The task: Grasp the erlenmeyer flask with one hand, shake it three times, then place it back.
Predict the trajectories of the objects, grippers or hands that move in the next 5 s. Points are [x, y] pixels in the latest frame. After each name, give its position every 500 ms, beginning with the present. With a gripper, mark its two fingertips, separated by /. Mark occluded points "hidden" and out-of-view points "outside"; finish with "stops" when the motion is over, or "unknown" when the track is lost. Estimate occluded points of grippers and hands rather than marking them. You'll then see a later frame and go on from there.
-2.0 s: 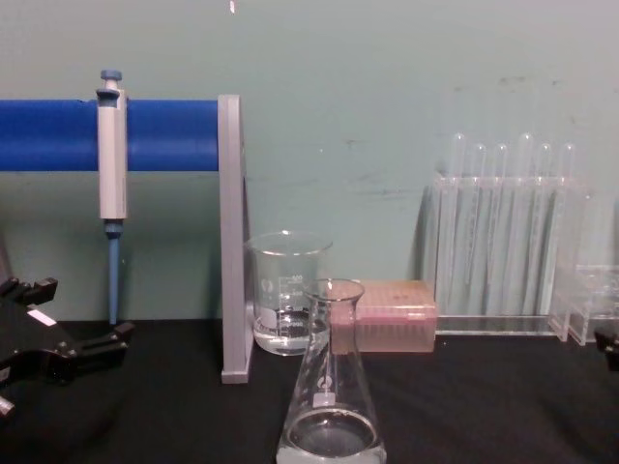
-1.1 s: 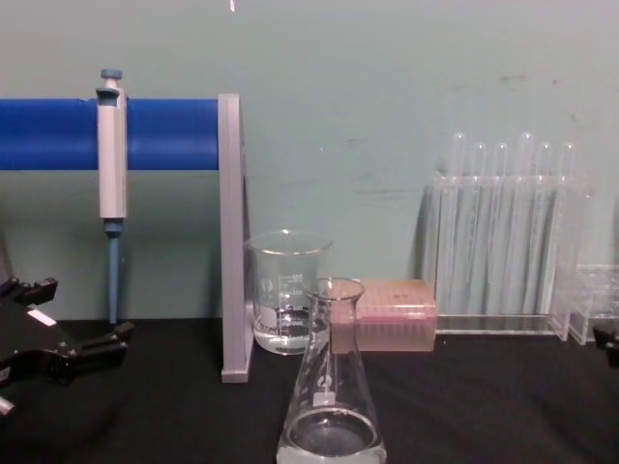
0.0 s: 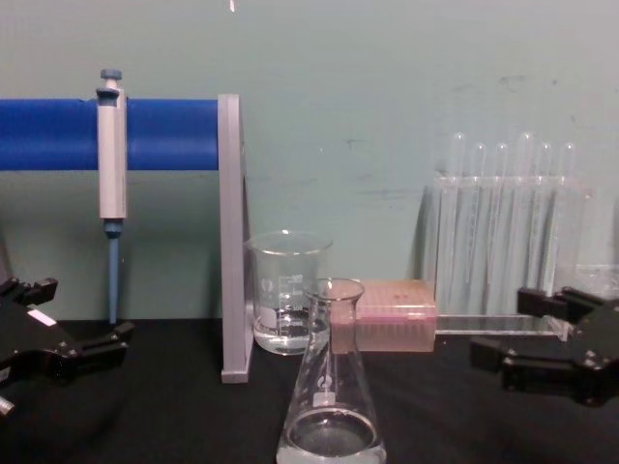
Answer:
robot's right gripper: [473, 346]/[519, 297] [422, 357]/[462, 308] [383, 352]/[422, 304] [355, 346]/[395, 301] [329, 344]/[374, 300] [302, 345]/[352, 303] [284, 345]/[337, 305] [285, 344]/[338, 304] [288, 340]/[333, 306] [299, 331]/[323, 313] [299, 331]/[323, 313]

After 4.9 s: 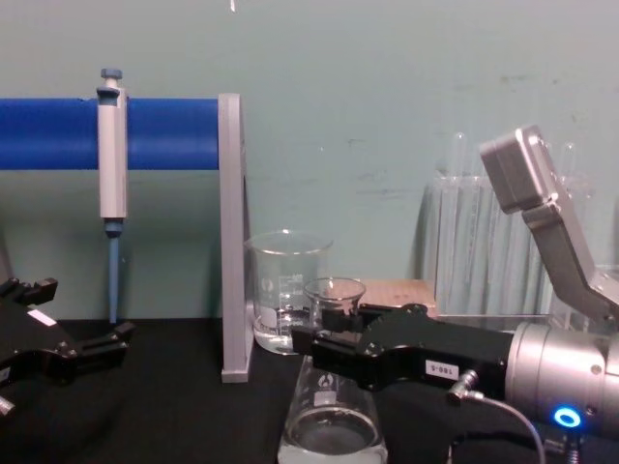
glass erlenmeyer flask: [334, 381] [336, 371] [338, 337] [345, 299] [342, 298] [340, 297] [319, 307] [327, 303] [397, 281] [493, 261] [491, 267]
robot's right gripper: [299, 331]/[323, 313] [300, 331]/[324, 313] [304, 269]/[331, 255] [319, 223]/[349, 211] [334, 222]/[365, 210] [325, 222]/[357, 210] [276, 236]/[308, 220] [282, 237]/[315, 221] [367, 213]/[401, 201] [479, 195]/[519, 186] [474, 199]/[513, 191]

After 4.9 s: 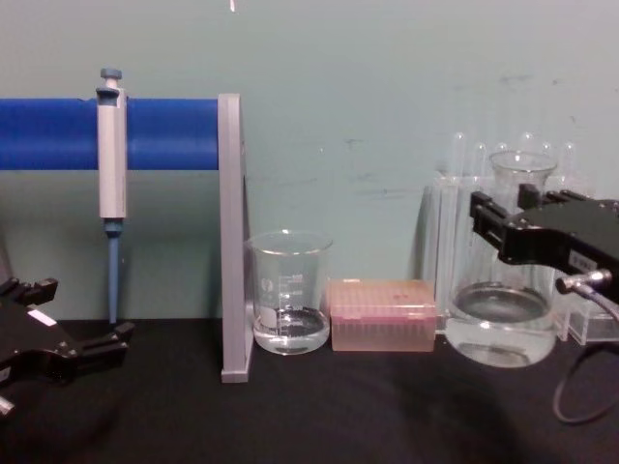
glass erlenmeyer flask: [507, 264] [426, 279] [351, 299] [339, 302] [422, 277] [490, 263] [535, 264] [474, 269] [402, 280] [381, 291] [363, 303]
robot's right gripper: [483, 198]/[523, 190] [404, 207]/[440, 195] [311, 232]/[344, 213] [300, 234]/[334, 215] [364, 209]/[400, 195] [483, 195]/[523, 188] [515, 195]/[556, 191] [444, 202]/[482, 193] [369, 214]/[403, 201] [334, 229]/[366, 212] [327, 236]/[358, 218]

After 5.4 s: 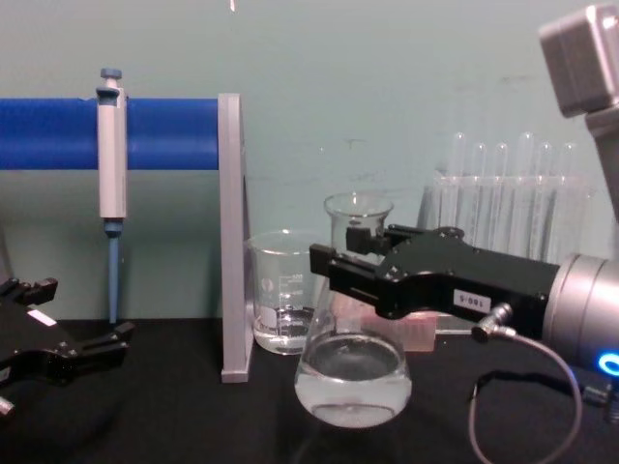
glass erlenmeyer flask: [354, 315] [342, 335] [333, 355] [329, 366] [327, 375] [324, 384] [324, 388] stops
robot's right gripper: [318, 252]/[347, 235] [304, 275]/[332, 257] [295, 295]/[322, 275] [290, 315]/[317, 295] [286, 326]/[312, 306] [286, 336]/[312, 315] [288, 340]/[314, 320] [287, 342]/[313, 322] [286, 347]/[314, 325] [273, 358]/[327, 316] [272, 357]/[329, 313]

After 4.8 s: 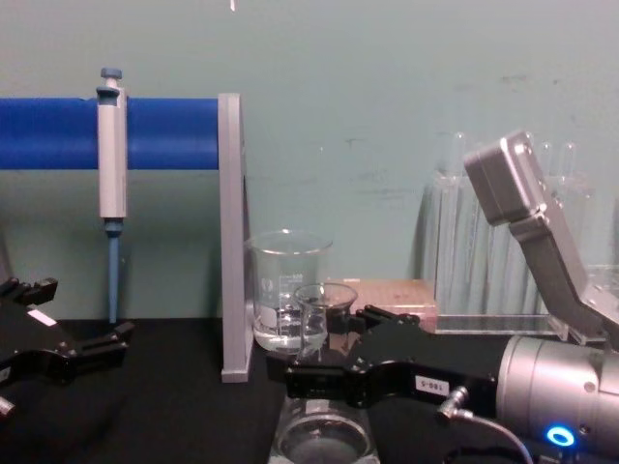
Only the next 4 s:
robot's right gripper: [272, 358]/[329, 313] [277, 354]/[333, 311] [320, 357]/[373, 314] [414, 315]/[472, 284] [444, 287]/[510, 264] [455, 297]/[522, 277] stops

